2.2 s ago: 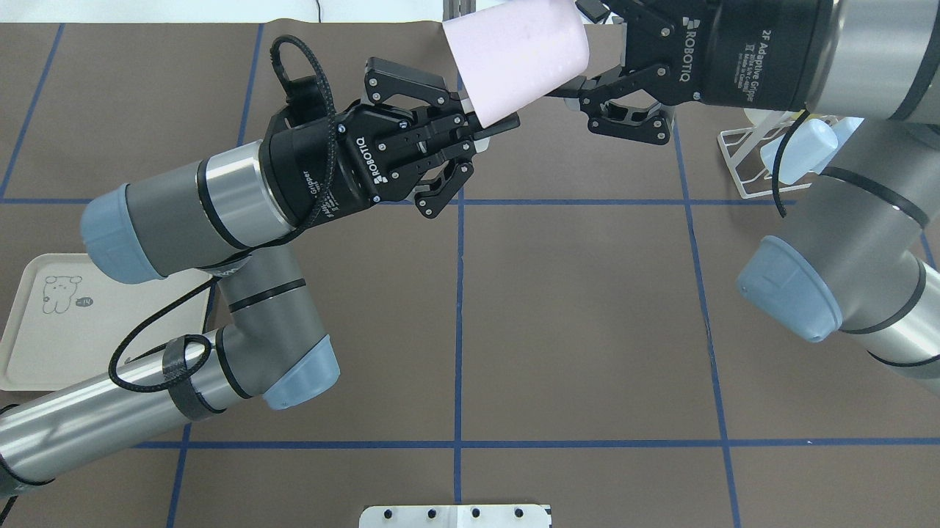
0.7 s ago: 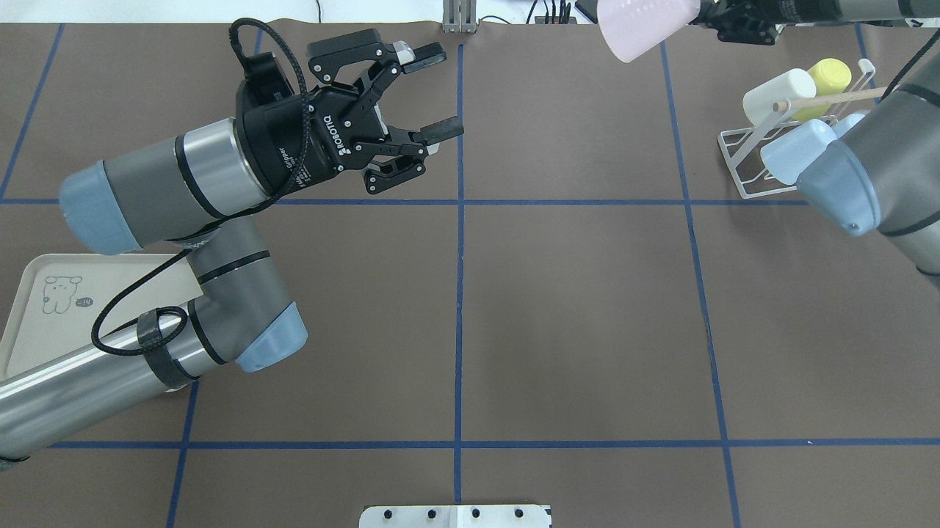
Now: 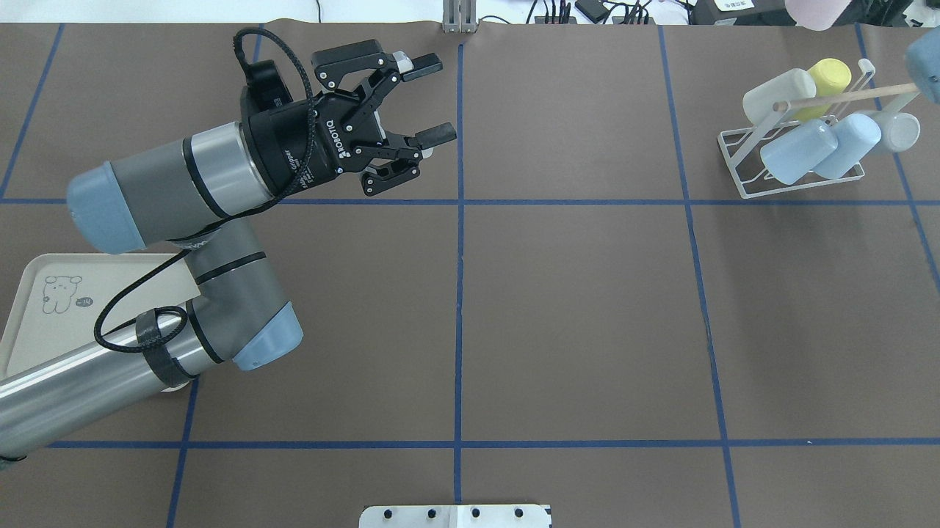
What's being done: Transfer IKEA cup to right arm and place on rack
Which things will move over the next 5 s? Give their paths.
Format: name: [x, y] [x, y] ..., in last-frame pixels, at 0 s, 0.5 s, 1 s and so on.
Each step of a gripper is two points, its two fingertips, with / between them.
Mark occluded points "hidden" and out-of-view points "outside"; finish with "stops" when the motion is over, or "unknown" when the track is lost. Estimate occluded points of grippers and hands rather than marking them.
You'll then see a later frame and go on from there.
pale pink cup: [818, 3] [878, 13] [891, 30] [886, 40] [883, 45] [881, 49] [881, 51] [881, 52] [880, 59] [875, 67] [870, 72]
robot's right gripper: outside outside [874, 3]/outside [868, 17]/[906, 13] [864, 25]/[902, 20] [862, 28]/[899, 23] [859, 30]/[896, 25] [860, 31]/[898, 25] [860, 36]/[898, 31] [852, 48]/[889, 43] [850, 61]/[886, 55]

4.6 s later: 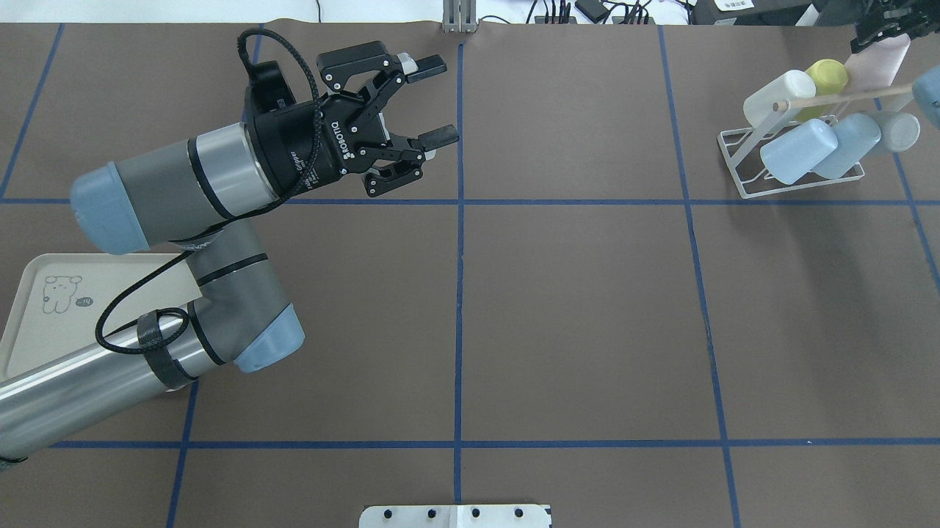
pale pink cup: [874, 69] [869, 73] [863, 77] stops
robot's left gripper: [458, 128]/[446, 64] [459, 127]/[447, 63] [460, 127]/[448, 62] [454, 118]/[441, 53] [353, 109]/[355, 67] [166, 67]/[184, 47] outside/[2, 41] outside outside outside outside
robot's right gripper: [852, 52]/[889, 46] [849, 64]/[886, 58] [845, 71]/[882, 65] [843, 56]/[895, 48] [865, 22]/[919, 17] [910, 69]/outside outside outside outside outside outside

